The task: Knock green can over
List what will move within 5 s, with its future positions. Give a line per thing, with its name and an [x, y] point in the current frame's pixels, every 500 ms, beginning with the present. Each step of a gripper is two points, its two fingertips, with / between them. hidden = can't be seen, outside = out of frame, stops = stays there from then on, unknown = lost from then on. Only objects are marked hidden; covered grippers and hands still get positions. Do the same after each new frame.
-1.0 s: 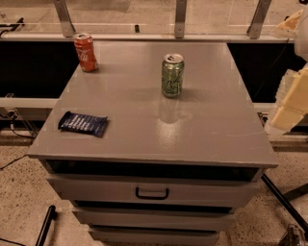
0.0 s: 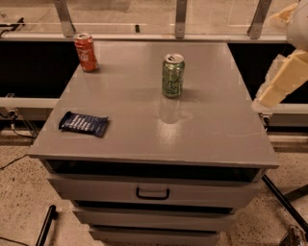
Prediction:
robot gripper: [257, 106]/[270, 21] [236, 98]/[252, 32] [219, 96]/[238, 38] [205, 89]/[228, 37] [190, 72]/[220, 32] [181, 68]/[212, 34] [173, 71]/[202, 38] [167, 77]/[195, 43] [163, 82]/[191, 49] [163, 79]/[185, 53] [167, 71]/[179, 55]

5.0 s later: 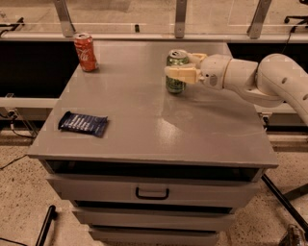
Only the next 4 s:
green soda can: [177, 71] [181, 61] [181, 61] [179, 67] [177, 73] [164, 77] [158, 81] [154, 87] [146, 96]
robot gripper: [167, 71]/[179, 55] [171, 61]/[182, 44] [171, 64]/[179, 44] [170, 73]/[173, 51] [169, 82]/[167, 58] [158, 86]/[154, 62] [152, 92]/[148, 66] [151, 98]/[145, 65] [157, 105]/[144, 52]

